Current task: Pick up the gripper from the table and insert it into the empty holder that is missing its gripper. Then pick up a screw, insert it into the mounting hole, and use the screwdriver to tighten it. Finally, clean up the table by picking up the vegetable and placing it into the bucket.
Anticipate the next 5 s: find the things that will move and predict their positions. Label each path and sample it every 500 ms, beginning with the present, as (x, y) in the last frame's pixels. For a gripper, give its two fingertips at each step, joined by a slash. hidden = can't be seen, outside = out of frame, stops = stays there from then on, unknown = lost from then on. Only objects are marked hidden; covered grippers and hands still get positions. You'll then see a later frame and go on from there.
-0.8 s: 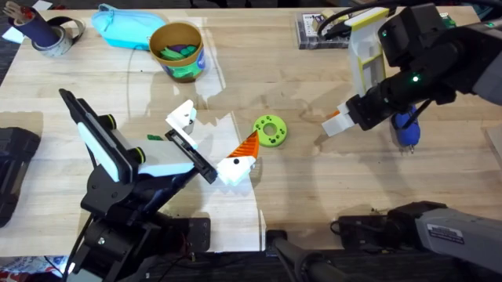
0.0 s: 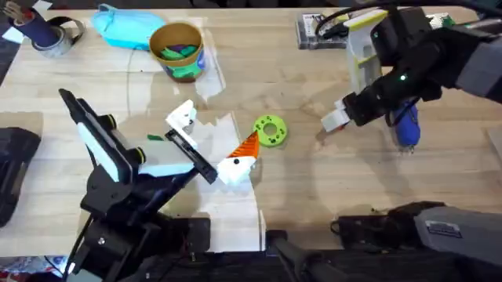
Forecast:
orange spare gripper finger: (338, 120) (313, 107) (287, 95) (266, 93) (250, 105) (234, 117) (227, 118) (224, 117) (219, 117) (214, 117) (209, 117)
left gripper: (191, 101)/(257, 130) (191, 101)/(257, 130) (191, 101)/(257, 130) (193, 101)/(258, 131) (196, 102)/(260, 135) (199, 102)/(262, 139) (198, 103)/(262, 139) (197, 103)/(262, 138) (196, 102)/(260, 136) (194, 102)/(259, 134) (192, 101)/(257, 131)
right gripper: (332, 125)/(337, 129) (302, 113)/(307, 117) (271, 101)/(278, 105) (246, 99)/(253, 102) (228, 113)/(235, 116) (209, 127)/(217, 129) (203, 130)/(210, 132) (200, 131)/(207, 133) (197, 131)/(204, 132) (194, 128)/(201, 130) (191, 126)/(198, 128)

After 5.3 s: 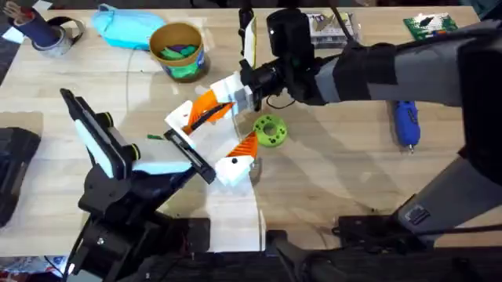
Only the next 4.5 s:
left gripper: (191, 101)/(256, 130) (199, 103)/(263, 139) (203, 105)/(266, 145) (205, 105)/(267, 146) (205, 105)/(267, 146) (204, 105)/(266, 145) (201, 104)/(264, 141) (196, 103)/(261, 137) (192, 101)/(258, 132) (194, 102)/(259, 133)
right gripper: (190, 125)/(197, 126) (183, 124)/(196, 130) (179, 118)/(200, 129) (197, 99)/(219, 114) (211, 102)/(223, 113) (207, 114)/(217, 120) (203, 116)/(212, 121) (198, 117)/(207, 121) stops

